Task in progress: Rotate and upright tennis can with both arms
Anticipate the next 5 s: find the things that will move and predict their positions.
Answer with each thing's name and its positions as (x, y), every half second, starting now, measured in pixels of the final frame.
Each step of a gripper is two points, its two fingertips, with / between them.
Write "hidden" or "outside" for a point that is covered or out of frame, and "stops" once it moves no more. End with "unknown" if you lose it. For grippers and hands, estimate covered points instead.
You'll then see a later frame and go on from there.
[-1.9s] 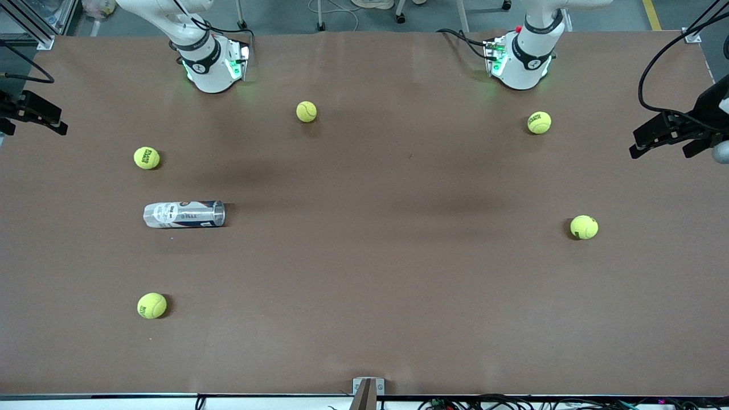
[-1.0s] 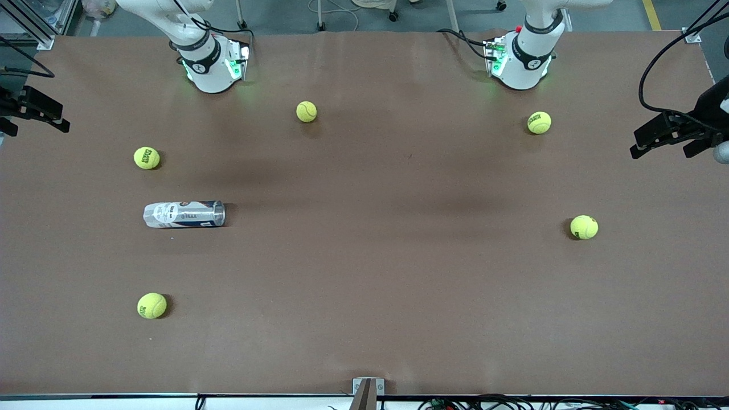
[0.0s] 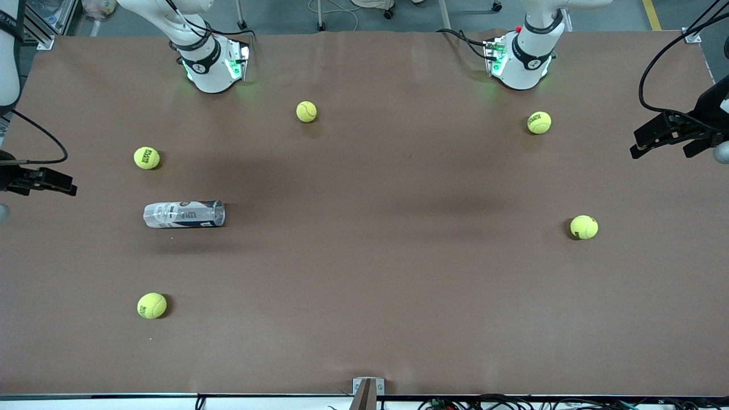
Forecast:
robot's right gripper: (30, 190)/(73, 191) (35, 179)/(70, 197) (35, 179)/(70, 197) (38, 177)/(70, 198) (38, 177)/(69, 199) (38, 177)/(69, 199) (39, 176)/(68, 201) (39, 175)/(67, 200) (27, 165)/(48, 196) (65, 173)/(72, 209) (120, 193)/(117, 227)

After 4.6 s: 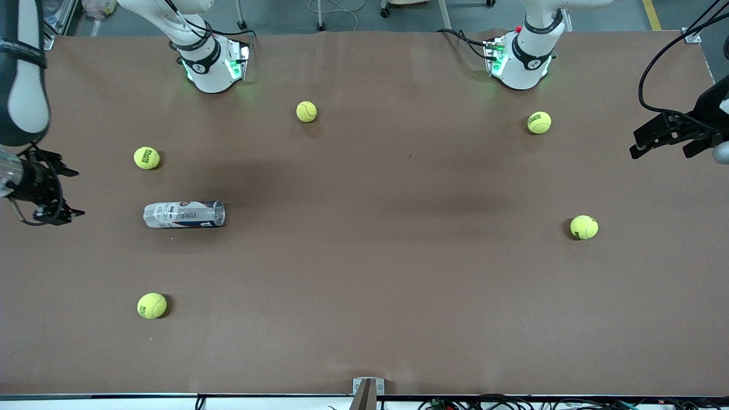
clear tennis ball can: (185, 214) (185, 214) (185, 214) (185, 214) (185, 214) (196, 215) (219, 216) (254, 214) (323, 207) (373, 203) (399, 202)
robot's right gripper: (74, 176)/(79, 212) (125, 194)/(121, 228) (148, 198)/(142, 229) (160, 202)/(154, 230) (171, 200)/(166, 228) (175, 202)/(171, 227) (186, 205)/(184, 225) (241, 209)/(241, 230) (313, 199)/(317, 219) (355, 200)/(361, 220) (383, 199)/(389, 218)

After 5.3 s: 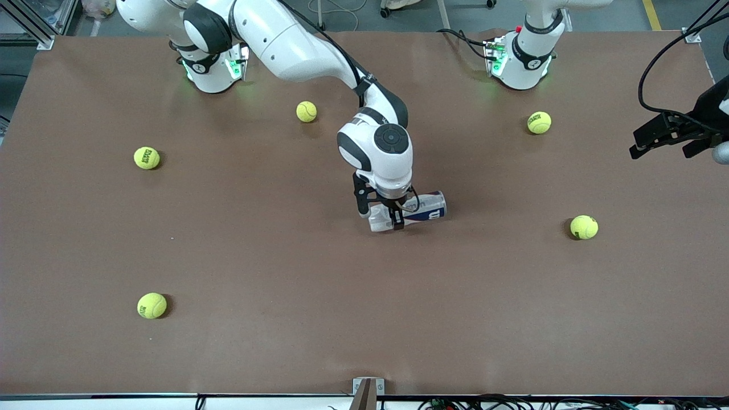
robot's left gripper: (634, 155)/(683, 154) (634, 155)/(683, 154) (634, 155)/(683, 154) (634, 155)/(683, 154) (610, 156)/(657, 156) (521, 165)/(558, 166) (476, 197)/(500, 193) (459, 206)/(475, 204) (444, 207)/(457, 208) (428, 209)/(441, 210) (422, 215)/(428, 215)
robot's right gripper: (391, 208)/(395, 226) (391, 209)/(394, 228) (389, 208)/(393, 230) (389, 206)/(393, 232) (390, 206)/(395, 232) (392, 206)/(397, 232) (392, 201)/(397, 228) (384, 192)/(391, 222) (312, 191)/(332, 221) (206, 196)/(240, 215) (108, 214)/(150, 218)

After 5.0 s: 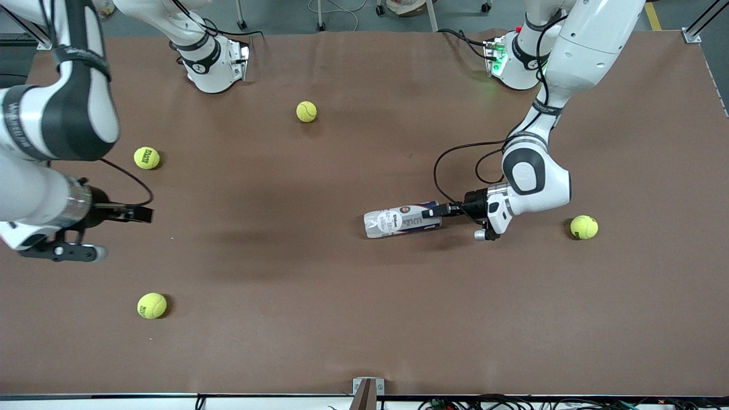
clear tennis ball can: (403, 220) (407, 234) (415, 227) (405, 201) (396, 193) (387, 184) (378, 177) stops
robot's left gripper: (422, 215)/(428, 215) (426, 233)/(426, 233) (429, 227)/(430, 227) (403, 202)/(405, 202) (377, 182)/(379, 182) (367, 178)/(369, 177) (358, 182)/(379, 176) (352, 174)/(387, 165) (438, 204)/(478, 193) (543, 201)/(588, 194) (602, 181)/(650, 180)
robot's right gripper: (110, 214)/(151, 218) (50, 214)/(95, 216) (33, 207)/(80, 208) (21, 206)/(66, 209) (26, 193)/(71, 194) (19, 183)/(65, 183) (12, 168)/(59, 170) (2, 159)/(50, 160) (7, 143)/(54, 143) (8, 136)/(56, 135) (8, 135)/(56, 134)

